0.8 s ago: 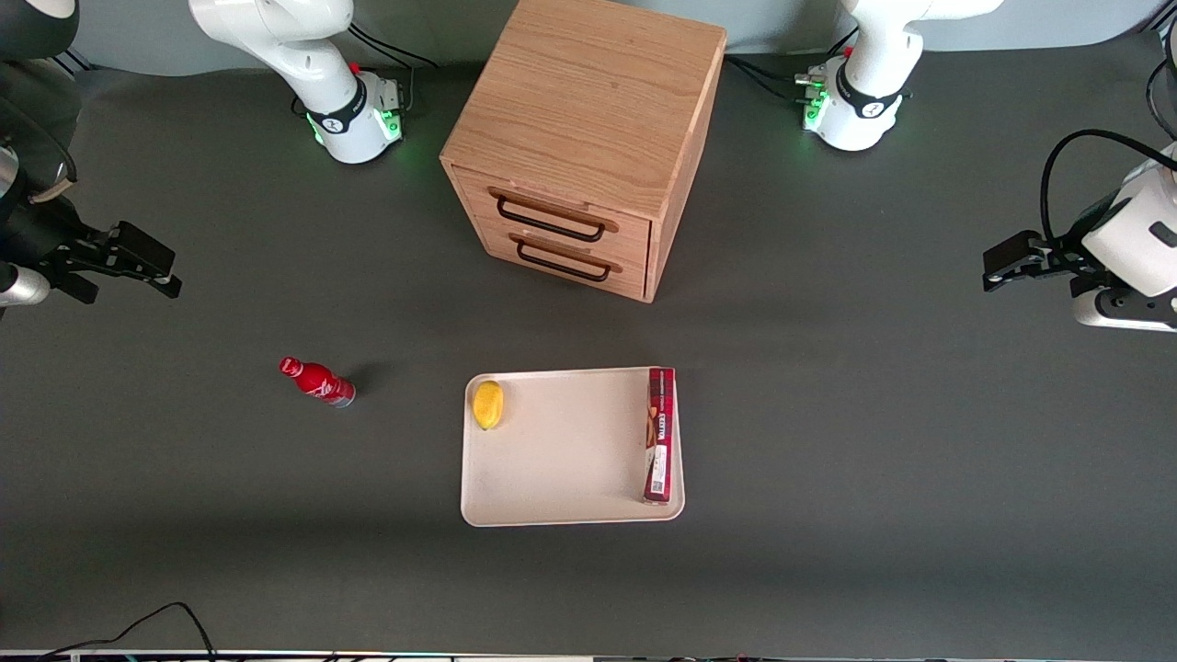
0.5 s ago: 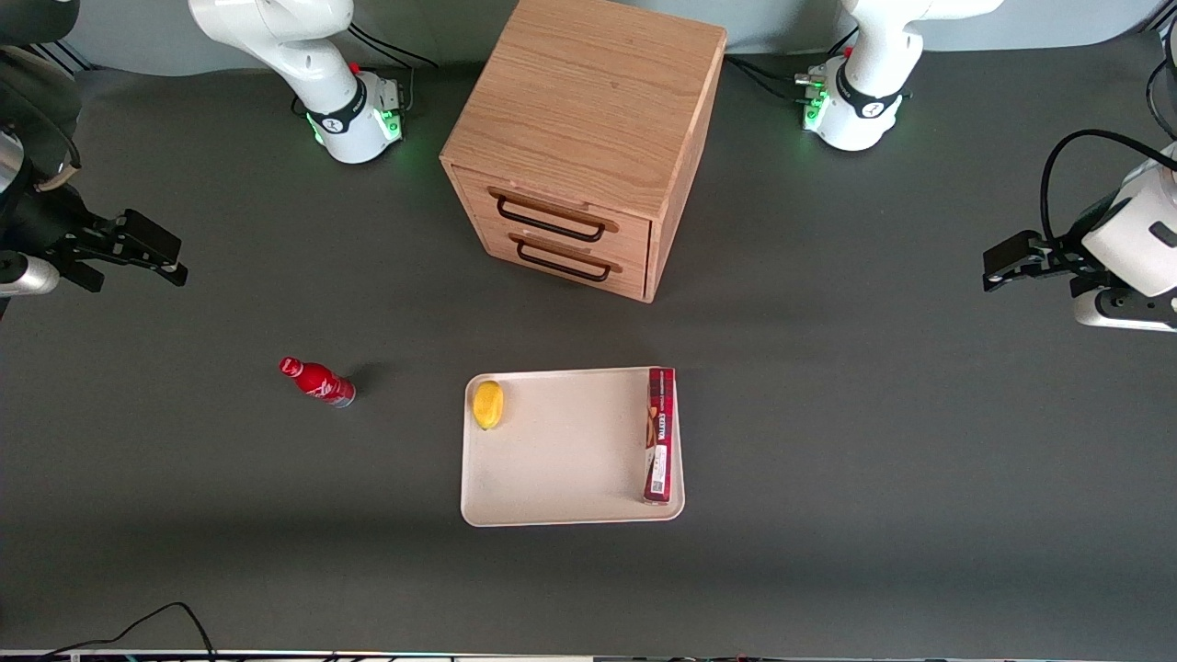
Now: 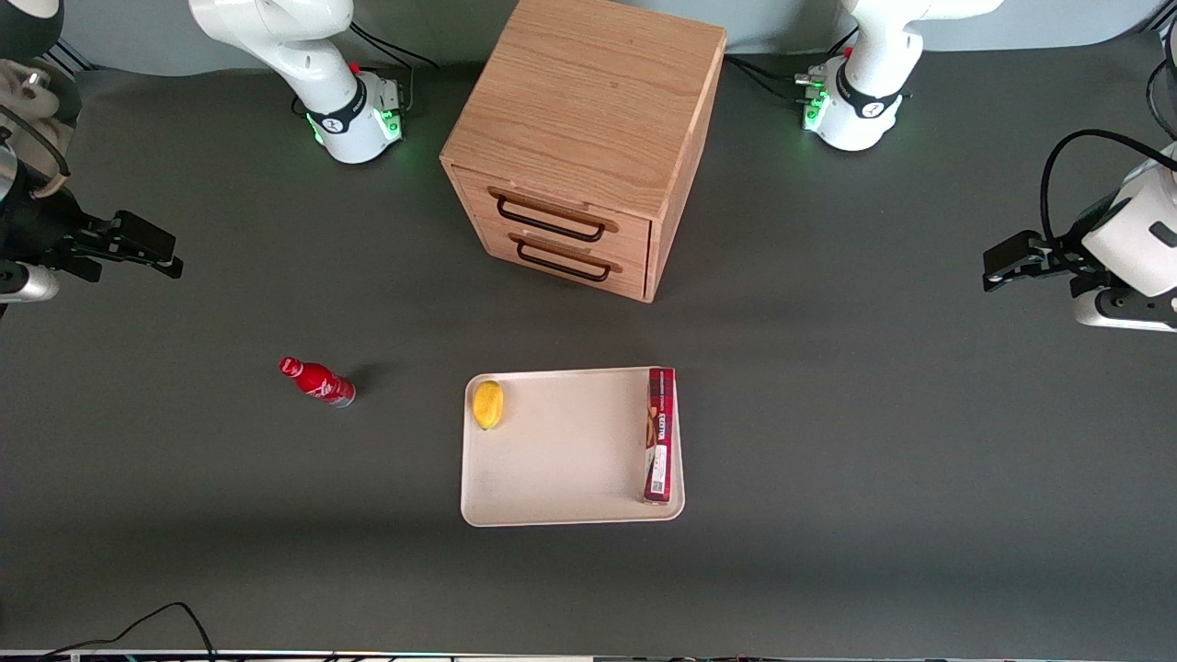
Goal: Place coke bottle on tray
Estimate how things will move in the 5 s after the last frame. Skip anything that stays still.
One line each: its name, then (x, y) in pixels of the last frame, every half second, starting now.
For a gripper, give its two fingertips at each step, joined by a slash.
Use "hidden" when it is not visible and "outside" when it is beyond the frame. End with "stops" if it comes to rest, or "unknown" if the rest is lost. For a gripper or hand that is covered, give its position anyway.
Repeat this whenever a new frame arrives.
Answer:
red coke bottle: (320, 383) (320, 383) (320, 383) (320, 383) (320, 383) (320, 383) (320, 383) (289, 367) (217, 320) (282, 364) (376, 425)
gripper: (105, 276)/(179, 272) (169, 318)/(234, 315) (223, 337)/(279, 332) (247, 344)/(300, 338) (258, 364)/(308, 357) (271, 371)/(306, 366) (283, 371)/(300, 369) (249, 359)/(269, 357) (160, 308)/(183, 305) (174, 340)/(198, 337) (360, 421)/(383, 419)

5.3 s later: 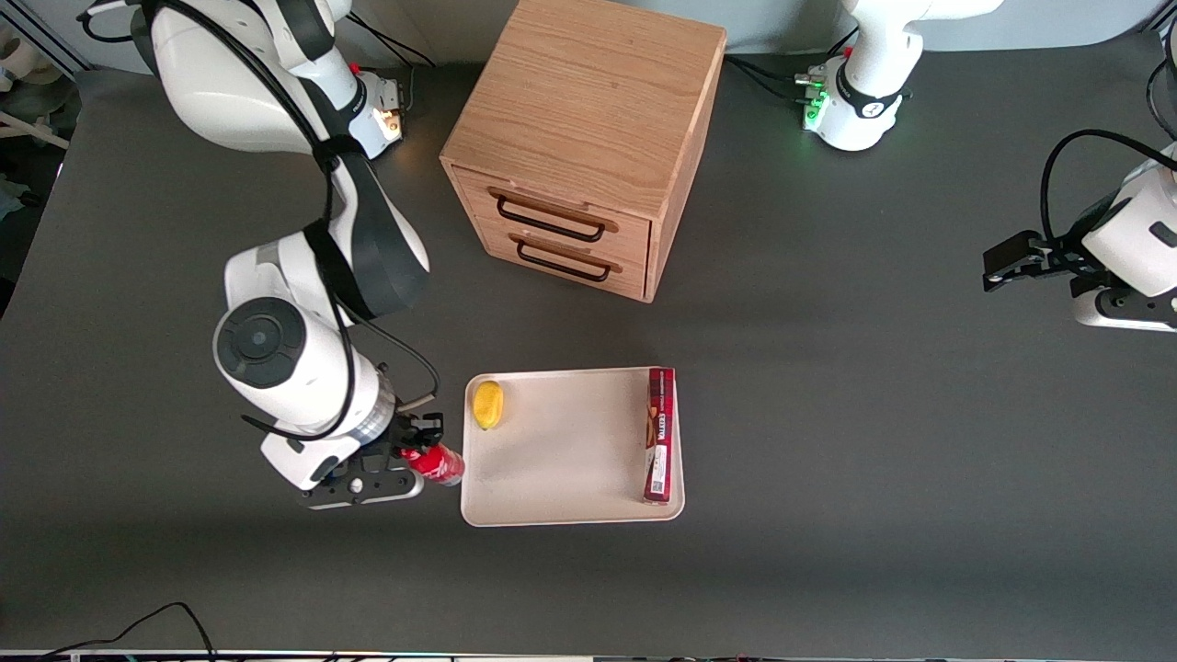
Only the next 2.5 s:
red coke bottle: (434, 463) (470, 483) (487, 493) stops
gripper: (402, 452)/(424, 449) (441, 471)/(461, 469) (461, 481)/(481, 478) (435, 482)/(491, 478) (342, 446)/(407, 446) (213, 340)/(282, 335)

